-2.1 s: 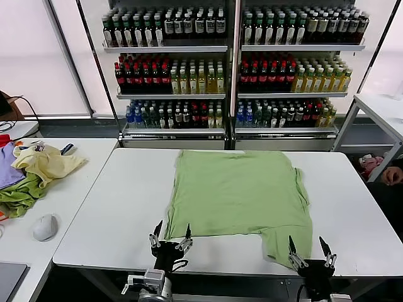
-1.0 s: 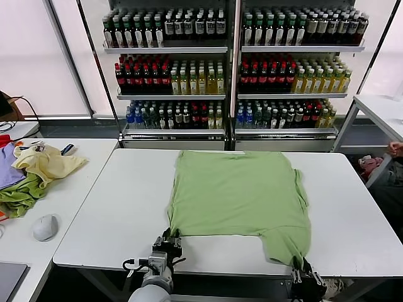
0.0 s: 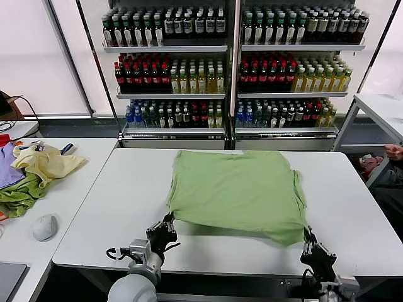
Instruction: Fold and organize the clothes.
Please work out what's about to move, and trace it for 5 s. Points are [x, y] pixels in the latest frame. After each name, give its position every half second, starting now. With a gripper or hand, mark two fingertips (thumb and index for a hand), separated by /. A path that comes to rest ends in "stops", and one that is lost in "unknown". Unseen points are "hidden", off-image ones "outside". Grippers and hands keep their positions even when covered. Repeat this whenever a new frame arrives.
light green shirt: [238, 194] [238, 183] [237, 182] [236, 182] [236, 182] [236, 184] [236, 185] [234, 194] [232, 209] [230, 212] [229, 215]
human hand: [386, 147]/[386, 153] [383, 140]/[385, 147] [385, 139]/[387, 146] [388, 139]/[388, 146] [389, 139]/[389, 146] [389, 140]/[389, 147] [390, 142]/[390, 148] [390, 142]/[390, 148] [390, 142]/[390, 148] [388, 127]/[385, 132] [387, 112]/[378, 120]
robot's left gripper: [172, 213]/[173, 213] [176, 197]/[178, 197] [176, 193]/[178, 193] [166, 190]/[178, 193] [164, 194]/[186, 198] [173, 198]/[183, 200] [175, 202]/[177, 202] [169, 211]/[171, 211] [157, 233]/[160, 234] [141, 219]/[159, 221] [152, 192]/[175, 194]
robot's right gripper: [308, 214]/[305, 214] [302, 187]/[300, 187] [292, 180]/[290, 180] [303, 185]/[287, 186] [310, 198]/[287, 198] [300, 205]/[291, 205] [298, 209]/[296, 209] [301, 223]/[298, 223] [305, 229]/[298, 230] [311, 201]/[288, 203] [294, 173]/[271, 175]

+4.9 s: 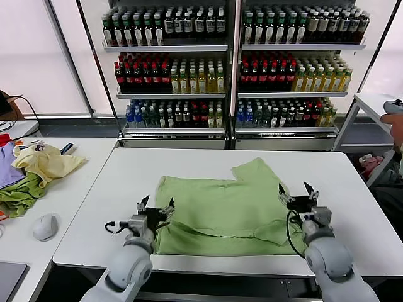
light green shirt: [229, 215] [229, 215] [229, 214] [228, 213] [228, 212] [228, 212] [228, 215] [227, 223] [227, 225] [226, 225] [217, 225]
human hand: [385, 115]/[381, 120] [393, 105]/[369, 123] [389, 111]/[369, 132] [388, 117]/[371, 138] [390, 128]/[378, 143] [391, 139]/[386, 149] [392, 146]/[391, 152] [392, 146]/[391, 152] [393, 148]/[390, 153] [395, 148]/[390, 159] [396, 137]/[377, 158]
robot's left gripper: [149, 198]/[173, 200] [156, 176]/[178, 178] [158, 179]/[176, 181] [166, 184]/[172, 185] [168, 185]/[169, 185] [169, 175]/[170, 175] [165, 182]/[166, 182] [164, 205]/[166, 205] [151, 211]/[167, 212] [146, 219]/[166, 219] [150, 222]/[156, 222]
robot's right gripper: [298, 177]/[274, 179] [285, 161]/[263, 163] [273, 161]/[256, 163] [263, 168]/[258, 168] [261, 163]/[260, 163] [268, 157]/[266, 157] [278, 171]/[277, 172] [289, 200]/[286, 200] [296, 212]/[278, 213] [300, 214]/[275, 215] [301, 213]/[275, 214]

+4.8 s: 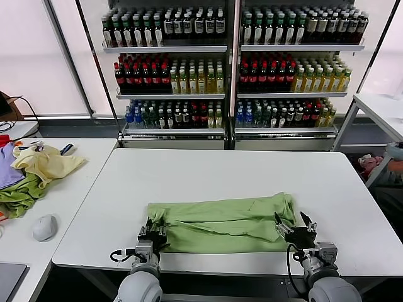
light green shirt: [224, 225] [207, 225] [173, 217] [193, 218] [201, 220] [205, 220] [204, 220] [201, 220] [198, 220] [138, 201] [131, 193]
human hand: [399, 146]/[389, 165] [390, 123]/[360, 147] [394, 148]/[392, 153] [394, 149]/[394, 154] [393, 149]/[394, 154] [396, 137]/[391, 148] [398, 125]/[387, 141] [395, 120]/[384, 139] [392, 115]/[382, 138] [393, 139]/[389, 149] [394, 146]/[393, 152]
robot's left gripper: [151, 222]/[162, 222] [138, 218]/[139, 218] [109, 193]/[111, 193] [167, 186]/[168, 186] [215, 192]/[219, 191] [214, 196]/[232, 196] [168, 200]/[191, 201] [167, 216]/[181, 217] [168, 213]/[170, 213] [116, 184]/[118, 184] [125, 169]/[127, 169]
robot's right gripper: [300, 214]/[275, 214] [300, 210]/[274, 211] [299, 207]/[273, 208] [300, 204]/[274, 205] [302, 202]/[276, 203] [299, 201]/[274, 201] [298, 201]/[273, 202] [299, 201]/[274, 201] [297, 198]/[272, 198] [292, 194]/[267, 194] [290, 193]/[265, 194]

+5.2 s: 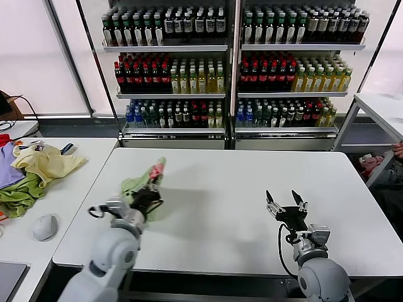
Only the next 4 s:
light green shirt: [144, 192] [183, 198] [189, 202] [190, 203] [191, 202] [199, 201] [227, 195] [239, 193] [242, 193]
robot's left gripper: [153, 177]/[155, 177] [211, 190]/[218, 191] [212, 187]/[233, 190] [164, 188]/[189, 190] [149, 197]/[175, 198] [147, 202]/[174, 203] [149, 204]/[176, 205] [153, 203]/[180, 205] [157, 200]/[185, 203]
robot's right gripper: [292, 192]/[266, 193] [292, 189]/[267, 190] [282, 190]/[257, 190] [249, 196]/[226, 196] [229, 203]/[212, 203] [230, 200]/[226, 200] [261, 182]/[260, 182] [286, 179]/[275, 181] [307, 193]/[279, 195]

